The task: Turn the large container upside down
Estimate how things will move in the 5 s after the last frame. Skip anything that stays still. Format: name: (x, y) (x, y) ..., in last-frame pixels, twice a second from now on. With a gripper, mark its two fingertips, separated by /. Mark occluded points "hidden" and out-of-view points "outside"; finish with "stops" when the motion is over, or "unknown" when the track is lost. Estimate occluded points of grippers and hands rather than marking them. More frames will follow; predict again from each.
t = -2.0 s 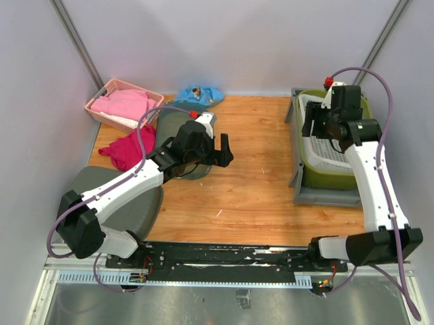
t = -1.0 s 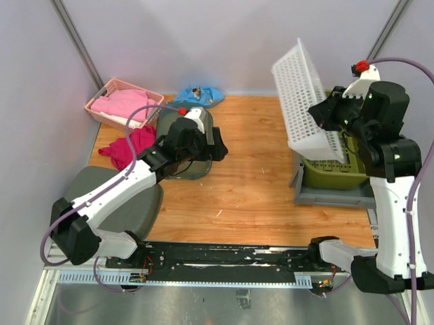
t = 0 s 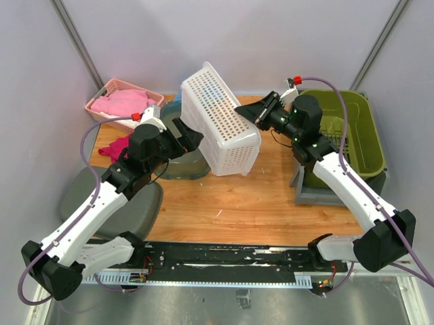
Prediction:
white perforated basket: (220, 121) (228, 132) (243, 143) (246, 166) (244, 187) (240, 195) (228, 203) (228, 204) (222, 210) (217, 212) (214, 213)
robot's left gripper: (181, 142)/(201, 134) (183, 143)/(203, 135) (185, 145)/(206, 137) (190, 143)/(211, 137) (196, 147)/(217, 142) (185, 152)/(206, 146) (179, 149)/(200, 141) (180, 149)/(201, 142) (182, 150)/(204, 144) (182, 150)/(204, 144) (166, 125)/(189, 113)
robot's right gripper: (237, 108)/(238, 109) (245, 120)/(245, 122) (268, 133)/(268, 135) (273, 169)/(281, 177) (275, 183)/(289, 187) (258, 218)/(272, 213) (220, 215)/(229, 201) (252, 172)/(271, 167) (250, 202)/(266, 199) (247, 211)/(261, 203) (210, 235)/(215, 218)

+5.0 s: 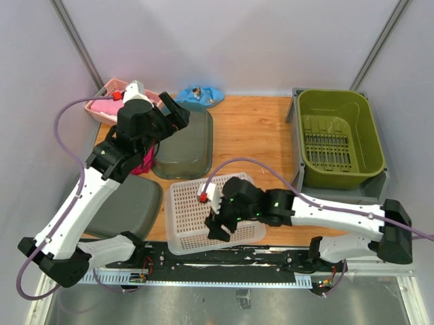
white perforated basket: (214, 213) (212, 209) (212, 205) (209, 205) (204, 206) stops
robot's left gripper: (165, 123)/(187, 111) (153, 120)/(175, 106) (155, 123)/(177, 109) (173, 124)/(196, 115) (182, 126)/(205, 118) (206, 135)/(231, 134) (220, 147)/(244, 150) stops
robot's right gripper: (208, 236)/(212, 220) (190, 229)/(190, 227) (198, 204)/(201, 199) (243, 201)/(256, 194) (234, 203)/(246, 196) (300, 135)/(321, 138) (303, 133)/(313, 134) (298, 132)/(305, 133) (301, 132)/(307, 133) (301, 132)/(302, 133) (315, 119)/(316, 119)

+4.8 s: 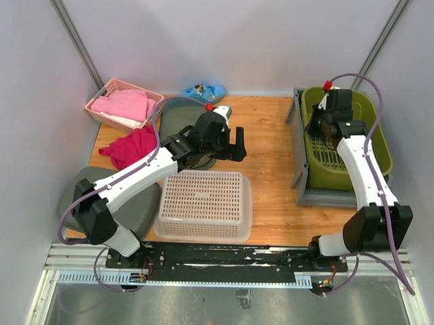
white perforated basket: (204, 206) (204, 206) (204, 206) (203, 210) (203, 210) (203, 210) (205, 210) (214, 210) stops
olive green slotted tub: (344, 139) (321, 121) (287, 117) (252, 143) (256, 140) (257, 139) (256, 138) (252, 130) (256, 111) (236, 113) (228, 114)
robot's left gripper: (222, 150)/(245, 153) (214, 144)/(237, 145) (181, 125)/(203, 118) (192, 129)/(213, 124) (194, 131)/(215, 127) (176, 138)/(194, 125) (173, 138)/(192, 126) (179, 137)/(198, 127) (184, 137)/(203, 129) (185, 137)/(204, 130) (186, 138)/(206, 133)
robot's right gripper: (308, 129)/(309, 129) (324, 96)/(325, 96) (287, 82)/(288, 82) (276, 68)/(277, 68) (257, 108)/(270, 103) (221, 120)/(238, 114) (215, 128)/(226, 125) (223, 121)/(224, 121) (235, 92)/(236, 92) (227, 86)/(227, 87) (240, 94)/(240, 95)

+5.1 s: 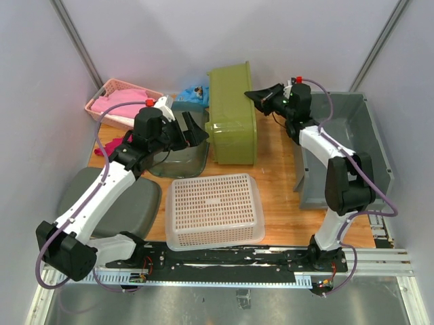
olive green slotted tub: (232, 114) (239, 116) (239, 116) (242, 116) (244, 111) (247, 115) (260, 129) (258, 131) (249, 128) (247, 127) (245, 126)
robot's left gripper: (188, 139)/(208, 134) (202, 138)/(220, 139) (212, 141)/(223, 145) (221, 140)/(221, 141) (224, 122)/(224, 122) (241, 127)/(241, 127) (243, 128)/(255, 135) (222, 131)/(237, 132) (219, 141)/(235, 141) (213, 138)/(230, 138) (211, 130)/(229, 131)
robot's right gripper: (247, 94)/(247, 95) (255, 98)/(259, 109) (272, 96)/(277, 107) (280, 100)/(285, 109) (287, 114)/(297, 121) (288, 131)/(296, 136) (288, 139)/(297, 143) (282, 129)/(294, 133) (268, 126)/(282, 128) (264, 124)/(279, 126) (297, 131)/(315, 133)

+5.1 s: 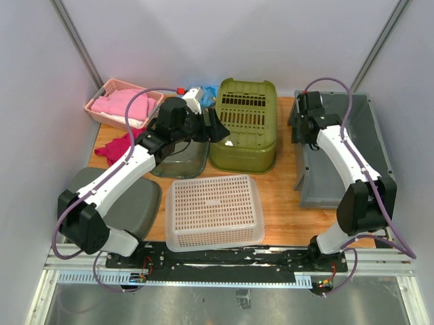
large grey plastic crate: (342, 150) (341, 156) (334, 155) (323, 141) (310, 138) (317, 140) stops
robot's left gripper: (212, 131)/(229, 132) (215, 133)/(231, 135) (229, 137)/(242, 142) (235, 140)/(247, 146) (240, 146)/(252, 151) (245, 148)/(257, 153) (259, 155)/(272, 162) (260, 152)/(274, 157) (262, 150)/(275, 155) (262, 153)/(276, 158) (262, 154)/(276, 158)
robot's right gripper: (299, 141)/(313, 141) (307, 148)/(309, 148) (319, 134)/(320, 136) (319, 115)/(320, 116) (327, 117)/(328, 122) (349, 123)/(362, 137) (332, 136)/(350, 144) (321, 175)/(342, 183) (307, 178)/(326, 184) (300, 177)/(319, 180) (304, 177)/(326, 177)

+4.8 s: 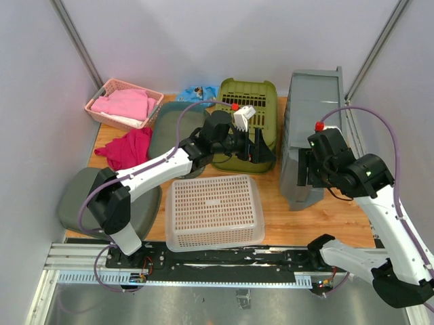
large grey plastic crate: (314, 138) (319, 135) (321, 135) (321, 135) (321, 135) (320, 134) (322, 135) (329, 135) (335, 142) (333, 154) (337, 161)
robot's left gripper: (262, 154)/(276, 158) (262, 154)/(276, 158) (262, 155)/(276, 159) (263, 155)/(277, 159) (264, 154)/(278, 158) (265, 155)/(278, 159) (267, 153)/(280, 158) (268, 152)/(281, 157) (270, 155)/(283, 159) (274, 157)/(287, 161) (277, 157)/(290, 162)
robot's right gripper: (301, 178)/(323, 179) (315, 177)/(318, 177) (314, 171)/(332, 172) (315, 174)/(338, 174) (309, 176)/(331, 176) (307, 172)/(326, 171) (314, 172)/(327, 173) (328, 171)/(339, 177) (342, 187)/(346, 196) (354, 203)/(359, 220) (356, 197)/(368, 216)

